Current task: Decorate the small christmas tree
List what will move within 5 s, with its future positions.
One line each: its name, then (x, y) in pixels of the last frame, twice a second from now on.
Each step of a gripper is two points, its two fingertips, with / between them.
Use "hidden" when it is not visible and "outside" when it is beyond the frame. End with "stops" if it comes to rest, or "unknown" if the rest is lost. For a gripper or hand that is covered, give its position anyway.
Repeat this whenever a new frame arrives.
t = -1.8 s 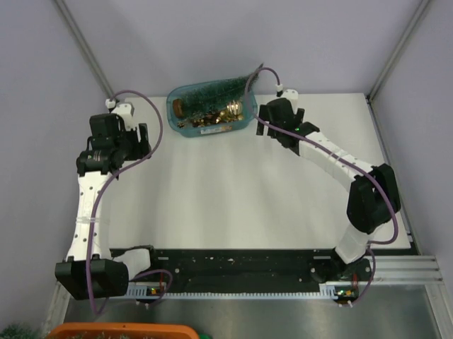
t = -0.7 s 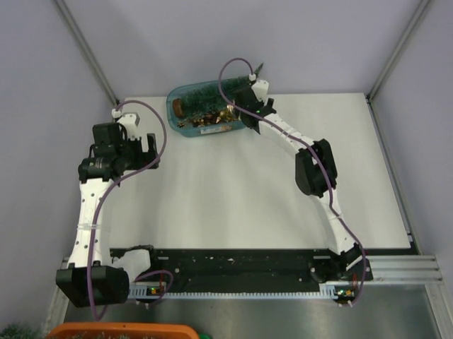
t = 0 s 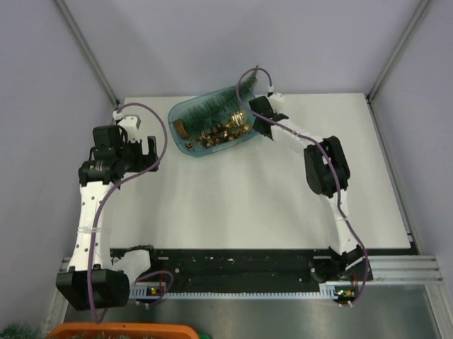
teal plastic bin: (214, 121) (247, 128) (262, 131) stops
small green christmas tree: (214, 111) (246, 119) (260, 122) (260, 122) (260, 122) (257, 112) (242, 99) (230, 110) (222, 132) (216, 137) (216, 132)
brown bow and gold bead cluster: (217, 135) (248, 142) (262, 145) (263, 145) (263, 145) (263, 145) hidden hidden hidden hidden hidden
robot's left gripper: (132, 161)/(158, 161) (135, 162)/(161, 163) (140, 168)/(164, 173) (140, 169)/(164, 174) (137, 169)/(162, 174) (137, 170)/(162, 175) (137, 172)/(162, 176) (148, 167)/(171, 172) (197, 143)/(212, 149) (209, 135)/(216, 136) (214, 131)/(214, 131)
robot's right gripper: (261, 126)/(265, 128) (294, 137)/(298, 139) (298, 129)/(314, 134) (251, 108)/(270, 114) (242, 125)/(258, 129) (250, 125)/(251, 125) (251, 112)/(251, 112) (238, 123)/(239, 123) (238, 153)/(239, 153) (226, 161)/(226, 161) (222, 167)/(234, 161)

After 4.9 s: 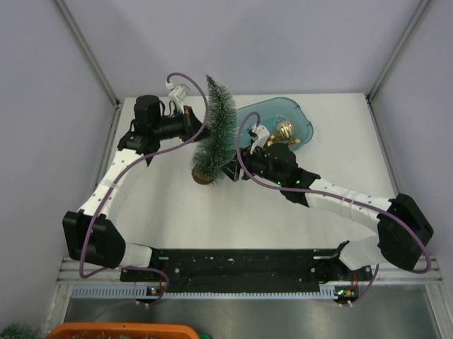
small green christmas tree: (216, 132) (215, 129) (214, 129) (214, 129) (212, 128) (208, 132) (208, 152) (218, 172) (227, 175) (224, 179) (219, 179)
brown bow and gold bead cluster: hidden (252, 151) hidden hidden hidden (253, 141) (269, 137) (273, 137) (274, 138) (274, 142) hidden
robot's left gripper: (214, 132)/(214, 132) (212, 127)/(212, 127) (212, 129)/(212, 129) (212, 130)/(212, 130) (212, 130)/(212, 130) (202, 131)/(202, 131) (201, 142)/(201, 142) (213, 172)/(213, 173) (223, 177)/(224, 179) (217, 179)/(220, 183) (211, 181)/(220, 197)
robot's right gripper: (220, 167)/(231, 162) (249, 141)/(265, 139) (235, 159)/(249, 159) (223, 160)/(235, 162) (220, 152)/(221, 152) (258, 132)/(259, 132) (277, 136)/(278, 136) (281, 135)/(281, 135) (282, 131)/(290, 134) (269, 117)/(284, 122) (243, 139)/(258, 142)

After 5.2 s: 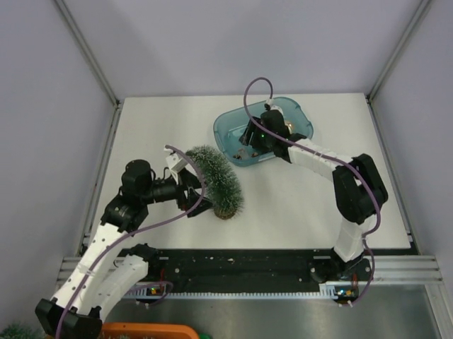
small green christmas tree: (217, 181) (216, 188) (215, 188) stops
brown bow and gold bead cluster: hidden hidden hidden hidden (242, 100) (247, 91) (240, 101) (247, 94) (250, 95) (246, 103) (236, 124)
thin wire light string: (243, 149) (243, 149) (242, 141) (242, 126) (241, 111) (243, 103) (242, 103) (243, 102) (245, 100) (246, 100) (248, 98)
robot's left gripper: (207, 185)/(216, 203) (198, 185)/(209, 206) (187, 173)/(201, 198) (142, 124)/(173, 146) (153, 77)/(185, 92) (191, 63)/(213, 84) (224, 70)/(235, 89) (235, 69)/(242, 83) (246, 75)/(247, 76) (246, 82)/(247, 83) (233, 87)/(238, 93)
robot's right gripper: (240, 140)/(252, 144) (238, 146)/(240, 147) (232, 111)/(233, 111) (233, 57)/(233, 57) (233, 49)/(233, 49) (234, 36)/(235, 36) (233, 39)/(233, 39) (232, 35)/(233, 35) (234, 31)/(234, 31) (242, 25)/(242, 25) (257, 17)/(257, 17)

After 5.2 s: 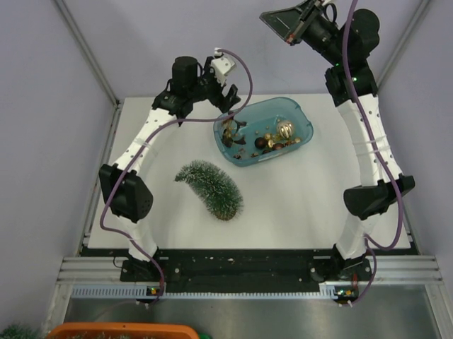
thin wire light string: (249, 97) (262, 89) (277, 79) (282, 70) (276, 57) (226, 80) (226, 103) (231, 104) (233, 102) (224, 107) (216, 121)
robot's left gripper: (225, 80)/(240, 99) (239, 84)/(251, 108) (263, 98)/(272, 122) (279, 90)/(279, 90) (250, 53)/(250, 53) (176, 70)/(176, 70) (172, 135)/(172, 135) (169, 133)/(169, 133) (175, 109)/(175, 109) (158, 109)/(158, 109) (156, 135)/(156, 135)
robot's right gripper: (260, 15)/(261, 15) outside outside outside (338, 5)/(338, 5) (317, 28)/(317, 28) (301, 64)/(301, 64) (312, 84)/(313, 84) (316, 77)/(317, 77) (312, 75)/(312, 76) (294, 96)/(294, 96)

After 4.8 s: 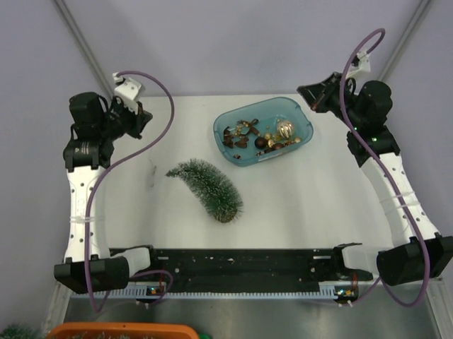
thin wire light string: (211, 113) (225, 133) (238, 140) (251, 148) (259, 165) (264, 179) (264, 183) (261, 183) (257, 189) (242, 196) (220, 204)
robot's left gripper: (151, 115)/(151, 115) (163, 151)/(164, 152) (157, 148)/(177, 159) (149, 160)/(171, 174) (134, 161)/(160, 175) (149, 166)/(169, 187) (134, 153)/(162, 186) (153, 137)/(174, 166) (154, 126)/(172, 156) (157, 133)/(175, 155) (157, 154)/(173, 182)
robot's right gripper: (299, 88)/(299, 88) (291, 106)/(291, 106) (314, 101)/(314, 101) (329, 103)/(329, 103) (336, 118)/(336, 118) (334, 146)/(334, 145) (321, 154)/(321, 154) (310, 153)/(310, 153) (308, 157)/(308, 157) (264, 174)/(264, 173) (236, 192)/(236, 191)

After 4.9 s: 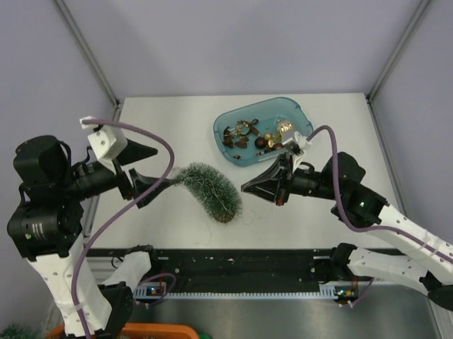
thin wire light string: (222, 203) (212, 208) (209, 209) (206, 206) (203, 205) stops
robot's left gripper: (157, 150)/(174, 177) (161, 181)/(167, 190) (169, 183)/(175, 199) (168, 191)/(177, 211) (167, 197)/(174, 216) (167, 200)/(171, 215) (171, 211)/(171, 211) (173, 210)/(173, 210) (171, 201)/(173, 206) (170, 205)/(173, 212) (167, 197)/(180, 220)
robot's right gripper: (241, 187)/(241, 187) (217, 207)/(217, 207) (207, 209)/(207, 209) (200, 202)/(200, 201) stops

